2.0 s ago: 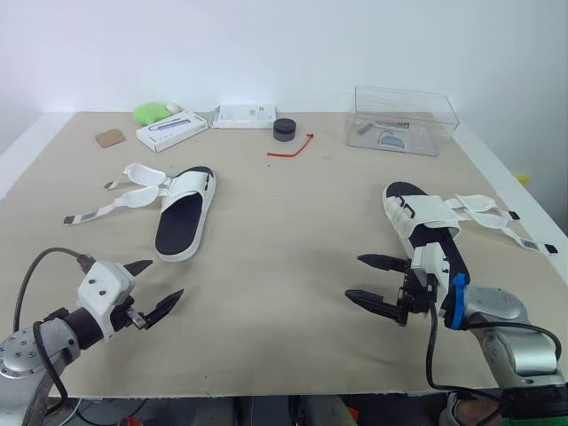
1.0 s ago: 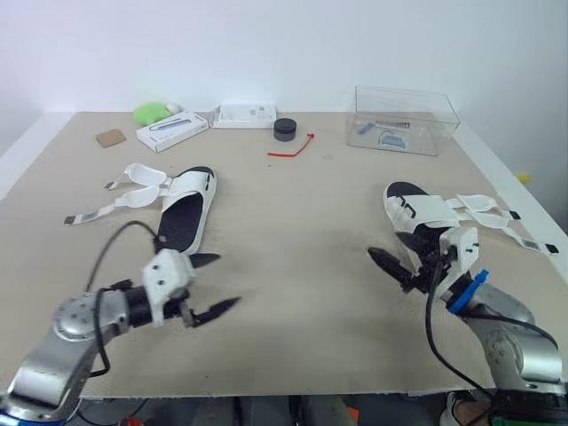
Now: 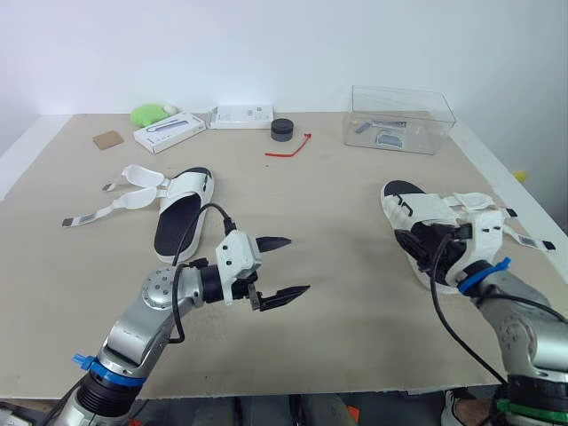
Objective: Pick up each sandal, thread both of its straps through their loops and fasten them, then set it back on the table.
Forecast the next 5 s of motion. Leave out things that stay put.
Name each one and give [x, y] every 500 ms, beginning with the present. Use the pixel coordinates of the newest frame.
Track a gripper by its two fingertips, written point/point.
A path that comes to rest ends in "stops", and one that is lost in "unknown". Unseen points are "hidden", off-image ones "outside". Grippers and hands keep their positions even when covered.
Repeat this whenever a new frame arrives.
white and black strapped sandal: [428, 231] [428, 231] [428, 231] [356, 243] [318, 271] [312, 279] stops
left gripper: [291, 241]/[311, 286] [286, 242]/[307, 285] [284, 243]/[306, 286] [262, 245]/[281, 288] [250, 248]/[267, 293] [250, 254]/[265, 300] [252, 261]/[265, 307] [254, 270]/[257, 290] [259, 283]/[257, 288] [257, 289]/[256, 294] [257, 291]/[255, 296]
right gripper: [415, 224]/[395, 231] [414, 226]/[382, 234] [404, 222]/[388, 222] [348, 247]/[338, 256] [324, 286]/[316, 300] [323, 296]/[315, 310] [329, 291]/[341, 328] [324, 226]/[318, 241] [305, 225]/[311, 229] [315, 225]/[321, 229] [295, 212]/[301, 217]

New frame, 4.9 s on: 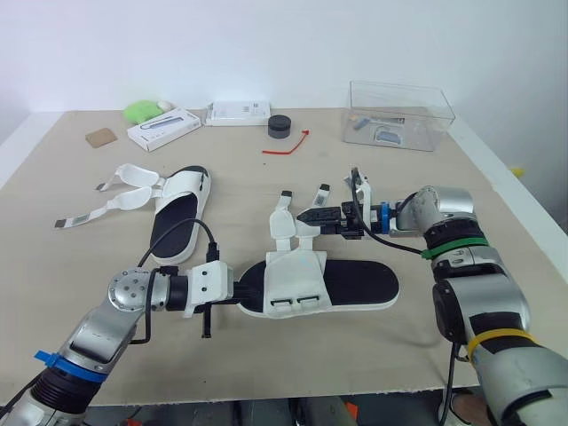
right gripper: [296, 217]/[302, 221] [291, 192]/[298, 199] [296, 189]/[300, 193] [279, 194]/[280, 197] [296, 254]/[297, 246] [301, 255]/[300, 251] [308, 276]/[305, 294] [309, 294]/[303, 328] [305, 291]/[298, 326] [306, 276]/[300, 311] [304, 312]/[300, 349]

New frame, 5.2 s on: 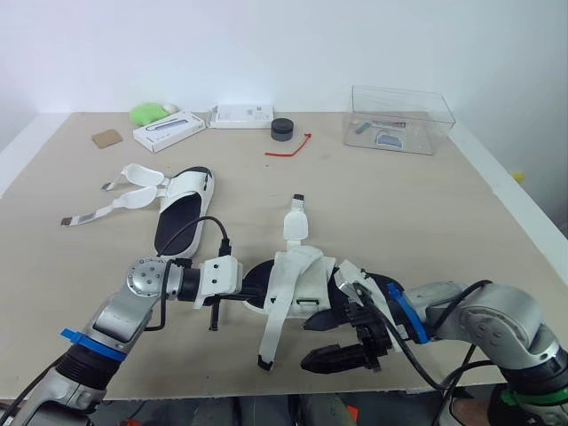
white and black strapped sandal: [318, 288] [314, 276] [312, 270] [313, 270] [315, 267] [317, 267] [319, 272] [321, 276] stops
left gripper: [263, 291]/[261, 296] [261, 286]/[259, 291] [259, 281]/[257, 286] [260, 281]/[258, 286] [261, 280]/[259, 285] stops
right gripper: [303, 326]/[300, 364] [286, 311]/[278, 343] [266, 317]/[259, 328] [264, 322]/[261, 325] [295, 248]/[292, 246] [304, 244]/[301, 242] [307, 254]/[304, 252] [311, 264]/[308, 263] stops

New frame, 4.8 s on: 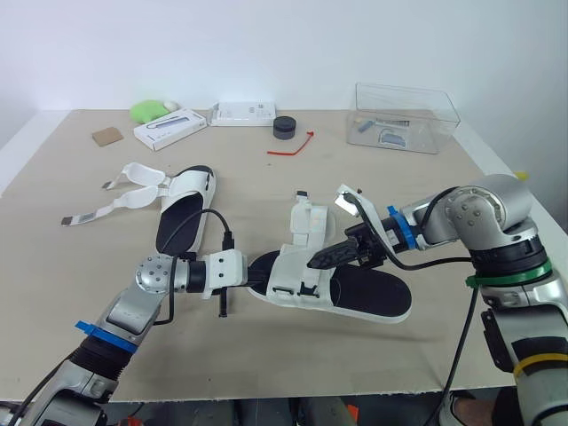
white and black strapped sandal: [323, 279] [323, 279] [325, 282] [325, 282] [326, 282] [319, 269] [313, 255] stops
left gripper: [264, 279]/[263, 284] [264, 279]/[263, 284] [265, 278]/[264, 283] [266, 277]/[264, 282] [267, 276]/[265, 281] [262, 266]/[260, 272] [259, 260]/[258, 265] stops
right gripper: [310, 266]/[307, 264] [306, 270]/[304, 268] [308, 277]/[305, 279] [316, 267]/[308, 285] [330, 302]/[334, 338] [308, 289]/[298, 318] [304, 277]/[291, 301] [306, 273]/[291, 294] [294, 277]/[288, 284] [297, 289]/[290, 276] [303, 302]/[294, 269]

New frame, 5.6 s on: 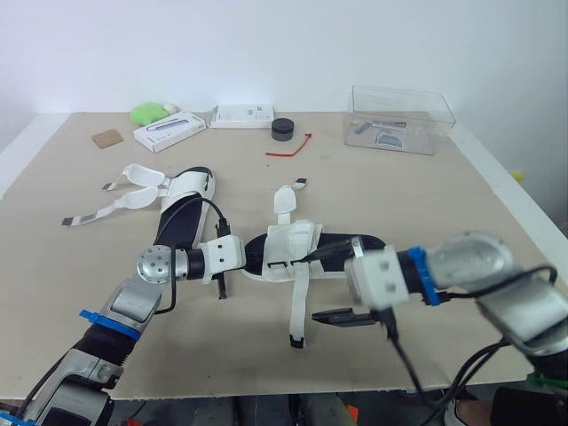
right gripper: [311, 317]/[298, 261] [311, 328]/[287, 297] [294, 313]/[290, 309] [276, 262]/[274, 262] [290, 228]/[288, 230] [299, 215]/[296, 217] [300, 217]/[297, 218] [318, 186]/[297, 201] [300, 206]/[298, 209] [300, 209]/[298, 211] [281, 185]/[279, 188]

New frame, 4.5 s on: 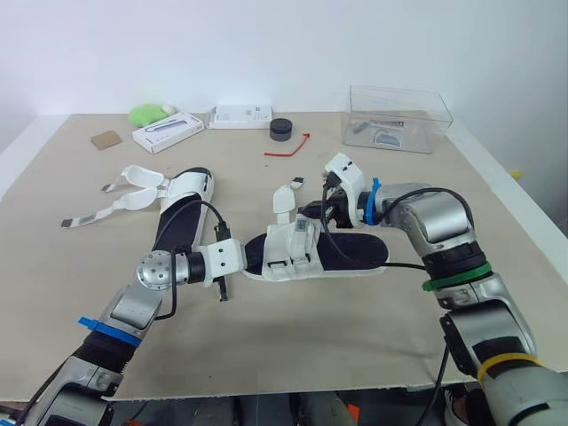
right gripper: [300, 209]/[298, 211] [281, 185]/[279, 188] [262, 185]/[263, 188] [242, 181]/[248, 184] [245, 191]/[248, 191] [247, 201]/[248, 199] [257, 227]/[254, 224] [286, 246]/[265, 225] [294, 218]/[289, 267] [288, 287]/[272, 317] [274, 288]/[269, 293]

